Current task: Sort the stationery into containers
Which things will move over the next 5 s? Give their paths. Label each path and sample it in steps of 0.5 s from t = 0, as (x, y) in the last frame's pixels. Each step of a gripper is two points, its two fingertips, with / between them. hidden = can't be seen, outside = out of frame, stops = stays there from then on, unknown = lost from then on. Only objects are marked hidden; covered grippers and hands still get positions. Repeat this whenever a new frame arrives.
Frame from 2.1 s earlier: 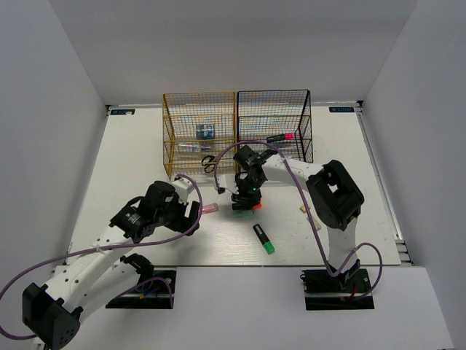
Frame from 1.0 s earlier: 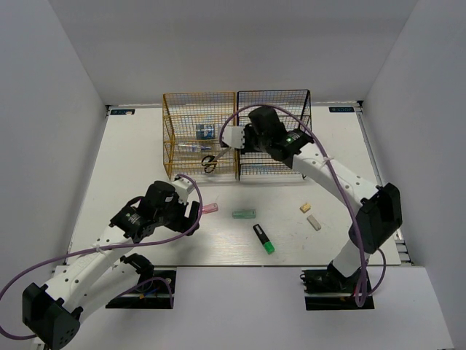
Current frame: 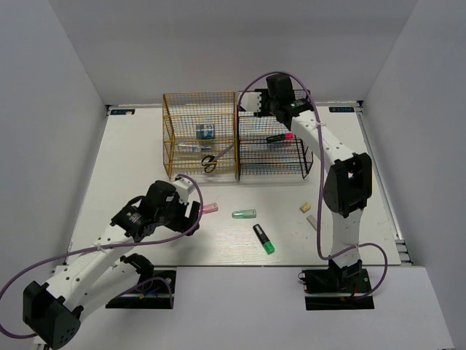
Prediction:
green-capped highlighter: (264, 239) (264, 239) (264, 239) (263, 239) (263, 238) (260, 239) (253, 244) (255, 195) (258, 128) hidden hidden
robot's left gripper: (180, 217)/(198, 225) (191, 222)/(191, 222) (215, 223)/(231, 232) (248, 229)/(267, 223) (252, 234)/(269, 226) (255, 237)/(261, 233) (249, 241)/(255, 238) (254, 179)/(262, 181) (265, 111)/(270, 115) (269, 92)/(273, 98) (265, 93)/(269, 99)
robot's right gripper: (274, 104)/(275, 94) (272, 118)/(273, 115) (284, 204)/(299, 193) (316, 174)/(316, 173) (321, 173)/(322, 173) (322, 172)/(323, 172) (320, 171)/(326, 171) (318, 175)/(318, 175) (314, 178)/(315, 177) stops

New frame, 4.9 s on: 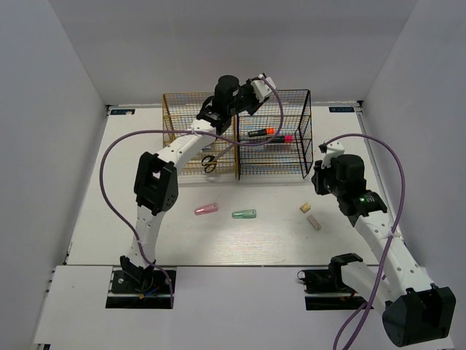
green-capped highlighter: hidden (258, 115) (254, 136) stops
long grey eraser: (314, 222) (314, 222) (314, 222) (314, 222) (314, 222) (314, 222) (310, 218) hidden hidden hidden (296, 145)
robot's left gripper: (265, 91)/(269, 98) (260, 89)/(269, 103) (283, 106)/(285, 109) (191, 216)/(193, 217) (174, 218)/(195, 227) (173, 218)/(194, 226) (173, 218)/(194, 226) (173, 219)/(193, 228) (173, 220)/(193, 228) (173, 220)/(193, 228) (184, 225)/(184, 225)
robot's right gripper: (313, 178)/(315, 178) (311, 178)/(316, 177) (303, 185)/(303, 185) (301, 188)/(304, 186) (306, 219)/(317, 211) (310, 221)/(315, 218) (307, 219)/(308, 219) (293, 154)/(294, 152) (293, 128)/(294, 126) (286, 132)/(288, 122) (294, 126)/(300, 121)

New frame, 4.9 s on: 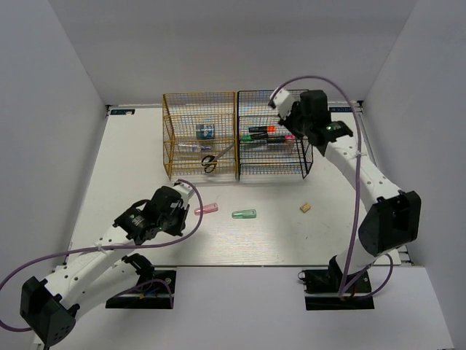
small tan eraser: (305, 208) hidden hidden hidden hidden hidden hidden hidden hidden (286, 136) (287, 147)
robot's left gripper: (184, 225)/(184, 225) (176, 222)/(194, 230) (175, 222)/(194, 230) (175, 222)/(194, 230) (175, 222)/(194, 230) (175, 222)/(194, 230) (175, 222)/(194, 230) (175, 223)/(194, 231) (175, 223)/(194, 231) (175, 223)/(194, 232) (184, 215)/(201, 225)
robot's right gripper: (292, 124)/(292, 124) (306, 207)/(319, 199) (299, 214)/(311, 204) (298, 204)/(308, 196) (299, 210)/(309, 203) (301, 209)/(306, 205) (291, 150)/(296, 146) (283, 114)/(290, 113) (285, 119)/(292, 119) (282, 126)/(294, 125) (275, 147)/(291, 141)

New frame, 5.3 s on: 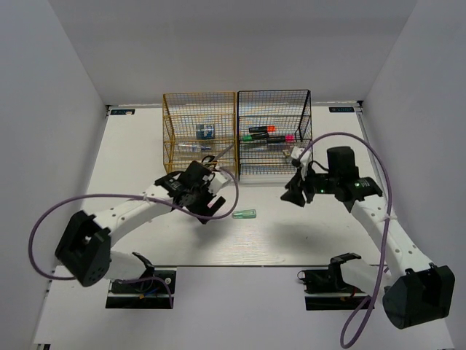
translucent pink case: hidden (206, 209) (206, 209) (208, 209) (216, 201) hidden hidden hidden hidden hidden hidden
robot's left gripper: (196, 202)/(210, 218) (209, 195)/(216, 209) (206, 203)/(210, 213) (207, 206)/(210, 212) (215, 202)/(218, 206) (257, 151)/(259, 157) (264, 151)/(265, 157) (260, 145)/(263, 159) (267, 152)/(267, 152) (240, 196)/(241, 198) (244, 202)/(249, 213)
robot's right gripper: (281, 196)/(284, 188) (282, 204)/(282, 202) (284, 202)/(284, 200) (285, 201)/(286, 198) (287, 200)/(288, 199) (295, 198)/(296, 194) (297, 198)/(299, 194) (297, 199)/(300, 192) (298, 197)/(298, 197) (297, 203)/(297, 203) (298, 211)/(299, 203)

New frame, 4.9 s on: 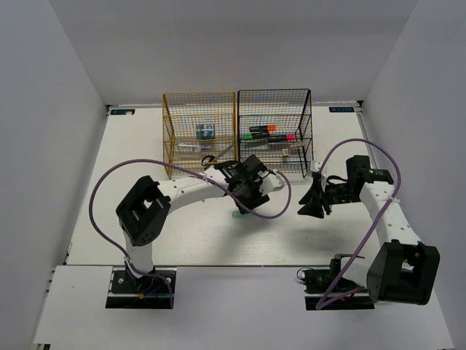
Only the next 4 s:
robot's left gripper: (244, 200)/(249, 211) (246, 207)/(251, 218) (246, 208)/(250, 218) (247, 208)/(249, 215) (260, 169)/(263, 175) (265, 156)/(268, 162) (265, 151)/(267, 157) (260, 145)/(265, 159) (262, 141)/(271, 162)
robot's right gripper: (297, 211)/(298, 203) (298, 212)/(299, 203) (298, 212)/(299, 204) (299, 212)/(300, 203) (300, 208)/(300, 206) (300, 205)/(300, 205) (301, 205)/(301, 205) (301, 206)/(301, 204) (300, 211)/(303, 194)

